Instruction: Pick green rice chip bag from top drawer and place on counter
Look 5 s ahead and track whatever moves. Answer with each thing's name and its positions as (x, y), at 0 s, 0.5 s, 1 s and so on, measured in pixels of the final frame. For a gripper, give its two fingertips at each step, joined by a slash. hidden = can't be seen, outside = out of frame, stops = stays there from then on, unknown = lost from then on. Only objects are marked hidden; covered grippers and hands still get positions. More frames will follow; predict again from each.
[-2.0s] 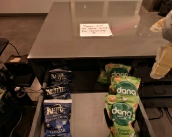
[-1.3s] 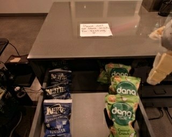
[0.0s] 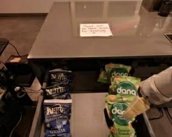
green rice chip bag: (122, 117) (122, 117) (122, 117) (122, 117) (122, 117) (120, 117) (114, 117) (112, 117) stops
robot gripper: (125, 116)/(138, 84) (126, 116)/(138, 85) (128, 113)/(138, 88) (130, 108)/(137, 92) (131, 106)/(137, 94) (132, 105)/(136, 95) (132, 105)/(135, 97) (137, 104)/(140, 94) (135, 105)/(138, 94) (130, 107)/(133, 95) (121, 108)/(125, 94)

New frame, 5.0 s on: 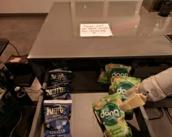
green rice chip bag: (112, 117) (112, 117) (112, 117) (112, 117) (112, 117) (112, 117) (113, 117) (113, 118) (113, 119) (114, 122) (117, 127)
green rice chip bag: (126, 95) (126, 95) (126, 95) (126, 95) (126, 95) (126, 95) (126, 95) (127, 96) (128, 98) (129, 101) (128, 107)
gray drawer: (91, 108) (91, 108) (91, 108) (91, 108) (91, 108) (91, 108) (91, 108) (91, 108) (91, 108) (91, 110) (91, 116)
robot gripper: (121, 108)/(125, 94) (114, 107)/(118, 92) (108, 106)/(111, 91) (106, 107)/(109, 91) (106, 106)/(107, 90) (106, 106)/(106, 90) (107, 109)/(106, 93) (111, 112)/(109, 95) (115, 112)/(112, 96) (119, 113)/(116, 100) (123, 115)/(121, 106)

